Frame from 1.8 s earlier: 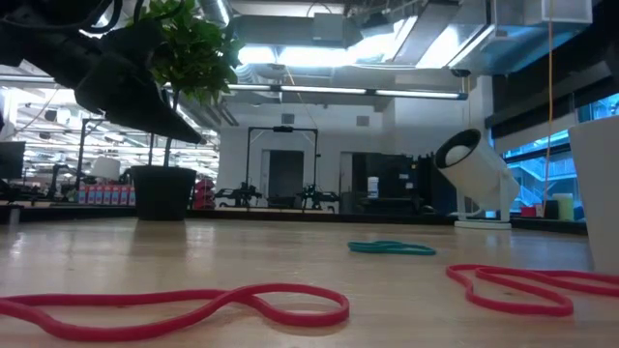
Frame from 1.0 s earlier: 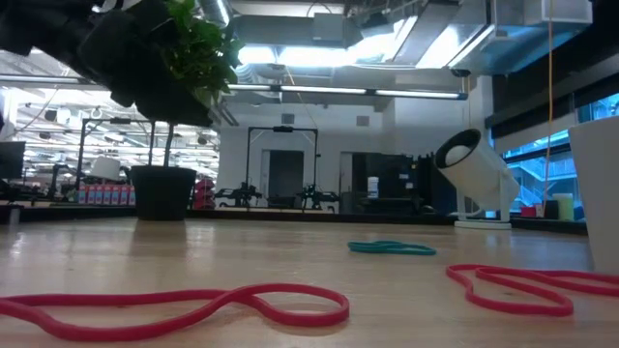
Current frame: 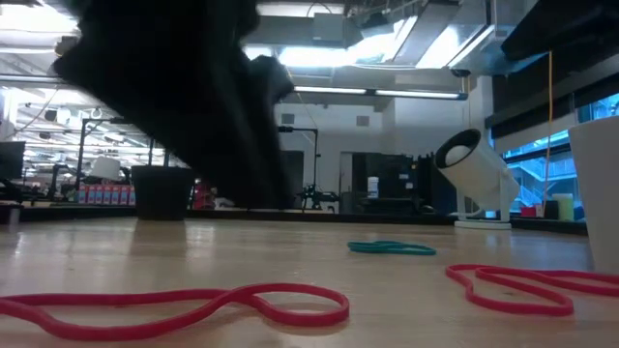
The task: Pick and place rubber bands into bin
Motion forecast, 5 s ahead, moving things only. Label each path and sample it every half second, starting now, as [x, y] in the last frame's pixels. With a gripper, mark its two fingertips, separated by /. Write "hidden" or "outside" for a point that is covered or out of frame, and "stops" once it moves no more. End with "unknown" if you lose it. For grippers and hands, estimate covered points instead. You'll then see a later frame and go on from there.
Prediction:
red rubber band: [166, 311] [170, 315] [315, 209] [402, 145] hidden hidden hidden hidden hidden hidden hidden
robot's left gripper: [280, 203]/[258, 206] [238, 314]/[202, 332] [289, 210]/[289, 211] [523, 36]/[523, 36] outside outside outside outside [390, 135]/[388, 129] [275, 117]/[272, 113] [176, 155]/[173, 149]
robot's right gripper: [505, 51]/[510, 59] [500, 63]/[506, 71] [500, 66]/[506, 73] [536, 101]/[537, 104] [535, 90]/[534, 90] [539, 78]/[539, 78] [544, 78]/[544, 78] [543, 80]/[543, 81] [547, 79]/[546, 79] [551, 31]/[551, 31] [540, 38]/[540, 38]

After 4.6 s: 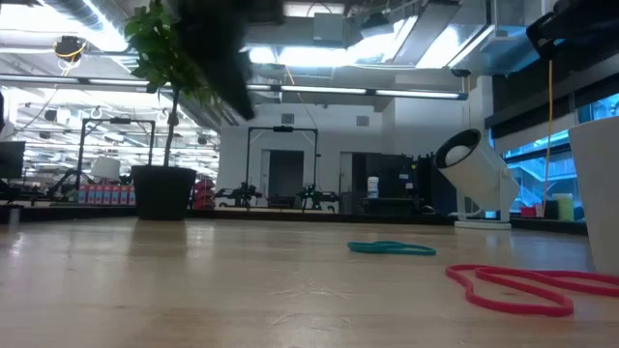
robot's left gripper: [253, 119]/[251, 115] [155, 166]/[151, 159] [31, 166]/[1, 148] outside outside outside outside [330, 27]/[330, 27] outside outside [551, 102]/[561, 103]
robot's right gripper: [547, 29]/[546, 29] [540, 38]/[540, 38] stops

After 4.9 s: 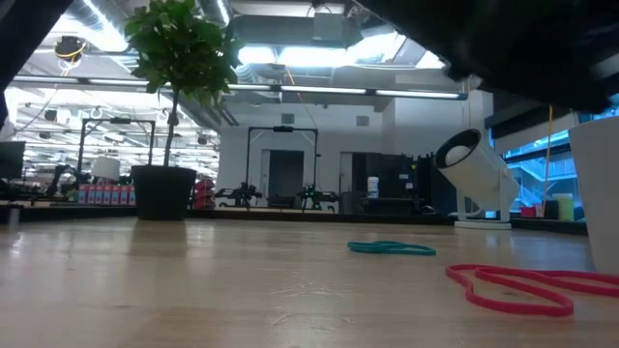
teal rubber band: [391, 248] [391, 248] [391, 248] [391, 248] [391, 248] [408, 224] [487, 105] [551, 9] hidden hidden hidden
robot's left gripper: [601, 100]/outside [378, 160]/[375, 159] [245, 136]/[242, 133] [204, 149]/[203, 148] stops
robot's right gripper: [540, 39]/[540, 39] [529, 35]/[528, 37] [457, 50]/[455, 52] [390, 115]/[390, 116] [381, 226]/[381, 220] [389, 273]/[388, 272] [405, 107]/[405, 107] outside outside outside outside

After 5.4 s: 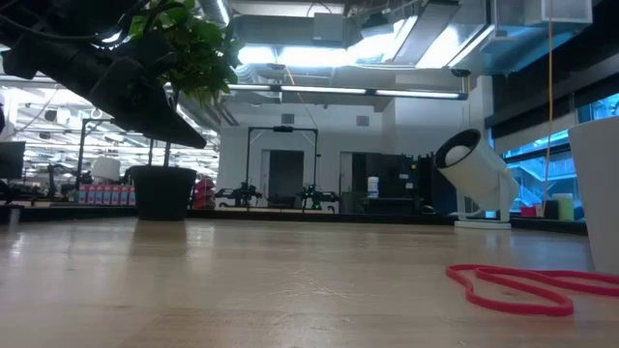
red rubber band: [534, 287] [534, 287] [534, 287] [530, 274] [457, 97] hidden hidden hidden hidden hidden hidden
robot's left gripper: [205, 146]/[204, 144] [206, 146]/[205, 144] [205, 146]/[204, 144] [205, 146]/[204, 145] [205, 147]/[204, 145] [204, 147]/[203, 146] [205, 146]/[204, 144] [205, 146]/[205, 144] [205, 146]/[205, 144] [186, 135]/[180, 133] [129, 146]/[115, 145]
robot's right gripper: outside [471, 119]/[466, 142] [472, 240]/[457, 238] [459, 284]/[450, 279] [432, 87]/[432, 87] outside outside outside outside [617, 126]/[614, 126] [551, 113]/[550, 113]

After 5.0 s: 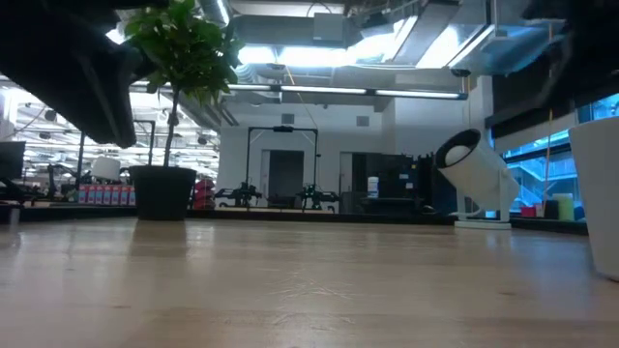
blue rubber band: hidden hidden hidden hidden hidden hidden [6, 267] [6, 267] [9, 260] [50, 220] [221, 155]
robot's left gripper: [129, 146]/[115, 145] [140, 135]/[129, 130] [102, 149]/[92, 144] [68, 154]/[56, 147] [46, 152]/[31, 144] [17, 192]/outside outside outside outside [22, 207]/[21, 207] [224, 140]/[224, 140]
robot's right gripper: [551, 113]/[550, 113] [476, 101]/[476, 101] [491, 110]/[491, 110] [501, 80]/[501, 80] [507, 74]/[507, 74] stops

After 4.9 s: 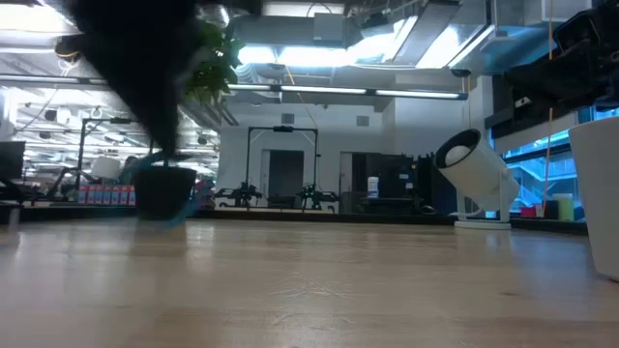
blue rubber band: [164, 188] [447, 27] hidden hidden hidden hidden hidden hidden hidden hidden hidden
robot's left gripper: [160, 168]/[160, 168] [460, 7]/[460, 7] outside outside outside [469, 98]/[477, 96] [333, 130]/[333, 130] [231, 131]/[231, 131] [184, 145]/[184, 145] [174, 138]/[174, 138] [173, 108]/[173, 107]

